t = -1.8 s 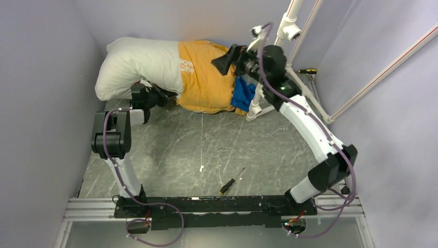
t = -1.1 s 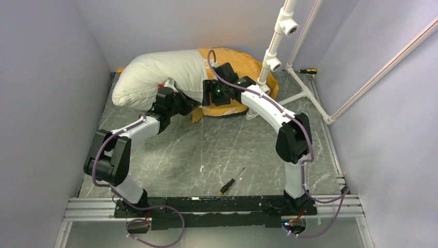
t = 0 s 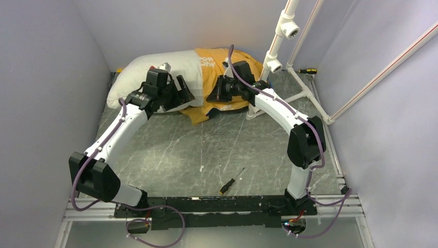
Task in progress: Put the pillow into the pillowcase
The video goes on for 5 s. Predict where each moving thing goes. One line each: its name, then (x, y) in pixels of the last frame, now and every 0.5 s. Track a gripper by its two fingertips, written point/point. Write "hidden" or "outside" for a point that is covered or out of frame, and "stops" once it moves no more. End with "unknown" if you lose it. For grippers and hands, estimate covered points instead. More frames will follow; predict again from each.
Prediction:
white pillow: (180, 79) (183, 82) (186, 85) (187, 85) (186, 85) (185, 83) (184, 88) (183, 92) (183, 95) stops
blue and orange pillowcase: (228, 82) (230, 84) (232, 86) (233, 85) (232, 84) (231, 86) (229, 87) (228, 89) (227, 90) (230, 90) (232, 90)
robot's left gripper: (179, 105)/(194, 98) (181, 112)/(186, 111) (189, 107)/(189, 107) (189, 109)/(189, 109) (191, 106)/(191, 106) (189, 92)/(189, 92) (187, 89)/(187, 89) (194, 87)/(194, 87) (195, 94)/(195, 94) (196, 96)/(196, 96) (197, 97)/(197, 97)
robot's right gripper: (207, 100)/(207, 100) (200, 92)/(200, 92) (205, 104)/(218, 102) (211, 101)/(219, 100) (212, 100)/(212, 100) (193, 88)/(193, 88) (184, 79)/(184, 79) (181, 71)/(181, 71) (189, 80)/(193, 83) (194, 96)/(206, 95) (215, 101)/(229, 95)

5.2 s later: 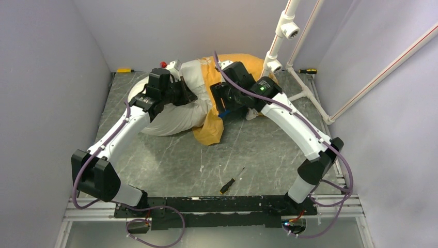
white pillow: (186, 95) (186, 95) (186, 95) (182, 95) (181, 97) (182, 100) (182, 100) (180, 101) (164, 107) (164, 118) (167, 116)
blue and orange pillowcase: (233, 90) (235, 90) (235, 90) (230, 95) (230, 100) (232, 103) (232, 103) (229, 101) (208, 89) (203, 90) (201, 87)
robot's left gripper: (197, 98)/(197, 98) (196, 98)/(196, 98) (197, 97)/(197, 97) (198, 90)/(198, 90) (194, 97)/(194, 97) (192, 101)/(192, 101) (192, 102)/(192, 102) (188, 103)/(188, 103) (172, 97)/(172, 97) (186, 115)/(186, 115) (190, 109)/(190, 109)
robot's right gripper: (218, 108)/(232, 103) (217, 112)/(222, 109) (209, 109)/(209, 109) (187, 99)/(187, 99) (188, 90)/(196, 90) (199, 75)/(212, 73) (205, 83)/(209, 82) (193, 77)/(193, 77) (174, 70)/(174, 70) (193, 90)/(195, 91) (202, 111)/(215, 107)

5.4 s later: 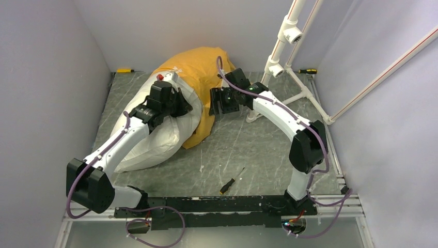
white pillow: (170, 112) (170, 110) (179, 97) (183, 90) (182, 86) (181, 85) (181, 85) (173, 85) (165, 84) (170, 84) (191, 86)
blue and orange pillowcase: (199, 84) (199, 81) (222, 75) (229, 74) (227, 70) (226, 68) (226, 67) (221, 70) (217, 73) (220, 74) (237, 81)
robot's left gripper: (191, 107)/(191, 107) (187, 101)/(187, 101) (193, 84)/(193, 84) (193, 75)/(193, 75) (173, 68)/(173, 68) (174, 68)/(174, 68) (175, 69)/(175, 69) (138, 66)/(158, 60) (102, 99)/(121, 88) (130, 92)/(132, 88) (175, 78)/(175, 78)
robot's right gripper: (210, 115)/(222, 113) (198, 109)/(198, 109) (186, 95)/(186, 95) (193, 87)/(200, 88) (212, 112)/(225, 111) (195, 135)/(212, 127) (193, 120)/(193, 120) (182, 91)/(182, 91) (182, 81)/(182, 81) (183, 78)/(183, 78) (176, 71)/(176, 71)

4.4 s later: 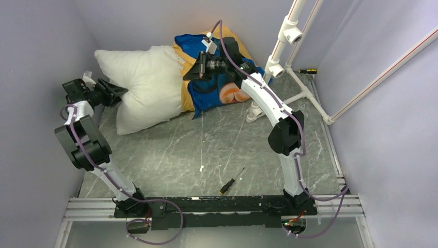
white pillow: (167, 84) (192, 85) (180, 97) (178, 100) (189, 92) (190, 92) (190, 93) (190, 94) (192, 94) (194, 93) (198, 94)
blue and orange pillowcase: (218, 73) (238, 80) (227, 87) (225, 89) (232, 84) (233, 84) (234, 83) (235, 82) (236, 83) (233, 84) (235, 89)
white pipe stand: (276, 62) (277, 63) (277, 63) (277, 63) (277, 63) (277, 63) (277, 63) (277, 63) (277, 63) (277, 63) (287, 65)
robot's left gripper: (125, 96)/(128, 89) (175, 77)/(175, 77) (166, 93)/(166, 93) (171, 91)/(171, 91) (181, 86)/(181, 86) (174, 91)/(174, 91) (174, 91)/(174, 91) (175, 93)/(175, 93) (175, 94)/(175, 94) (171, 85)/(171, 85) (177, 87)/(177, 87)
robot's right gripper: (183, 79)/(183, 79) (178, 72)/(178, 72) (160, 80)/(160, 80) (155, 80)/(155, 80) (166, 74)/(167, 77) (186, 82)/(199, 82) (209, 126)/(224, 118) (213, 121)/(217, 118) (207, 117)/(208, 117) (170, 92)/(170, 92) (166, 88)/(166, 88)

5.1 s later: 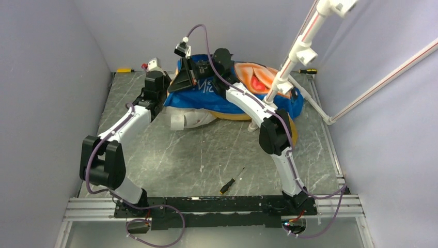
white pillow: (198, 95) (197, 99) (198, 101) (200, 102) (200, 103) (200, 103) (201, 106) stops
blue and orange pillowcase: (236, 90) (239, 93) (241, 95) (242, 97) (242, 98) (241, 100) (241, 103) (244, 104) (250, 107) (250, 106) (247, 102)
white pipe stand: (289, 65) (305, 69) (308, 68) (305, 65) (309, 68) (312, 72) (328, 77) (339, 84) (351, 108) (344, 93) (336, 70)
robot's left gripper: (179, 85)/(179, 85) (141, 99)/(160, 93) (149, 120)/(161, 108) (158, 111)/(164, 103) (161, 108)/(161, 107) (160, 111)/(161, 110) (160, 116)/(161, 115) stops
robot's right gripper: (167, 91)/(167, 91) (176, 88)/(176, 88) (182, 88)/(182, 88) (184, 92)/(184, 92) (185, 93)/(185, 93) (179, 101)/(179, 101) (186, 119)/(186, 119) (206, 131)/(206, 130) (223, 145)/(224, 145) (231, 133)/(231, 133) (226, 116)/(226, 116)

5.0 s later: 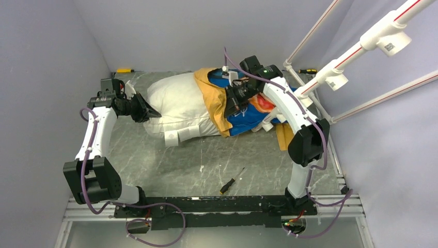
blue and orange pillowcase: (246, 101) (246, 94) stops
white pipe stand: (335, 69) (319, 57) (318, 54) (318, 54) (318, 54) (318, 54) (318, 54) (318, 54) (318, 54) (317, 52) (315, 50)
robot's left gripper: (160, 116)/(160, 115) (160, 115)/(161, 115) (160, 113)/(160, 113) (143, 103)/(158, 97) (182, 64)/(201, 71) (260, 55)/(270, 76) (258, 55)/(270, 76) (225, 73)/(235, 95) (290, 87)/(290, 102) (318, 81)/(321, 98) (326, 66)/(332, 77)
robot's right gripper: (226, 116)/(226, 116) (220, 109)/(220, 109) (218, 107)/(218, 107) (216, 105)/(216, 105) (216, 106)/(216, 106) (217, 108)/(217, 108) (217, 108)/(217, 108) (217, 109)/(217, 109) (218, 111)/(218, 111) (218, 112)/(218, 112) (219, 118)/(219, 118)

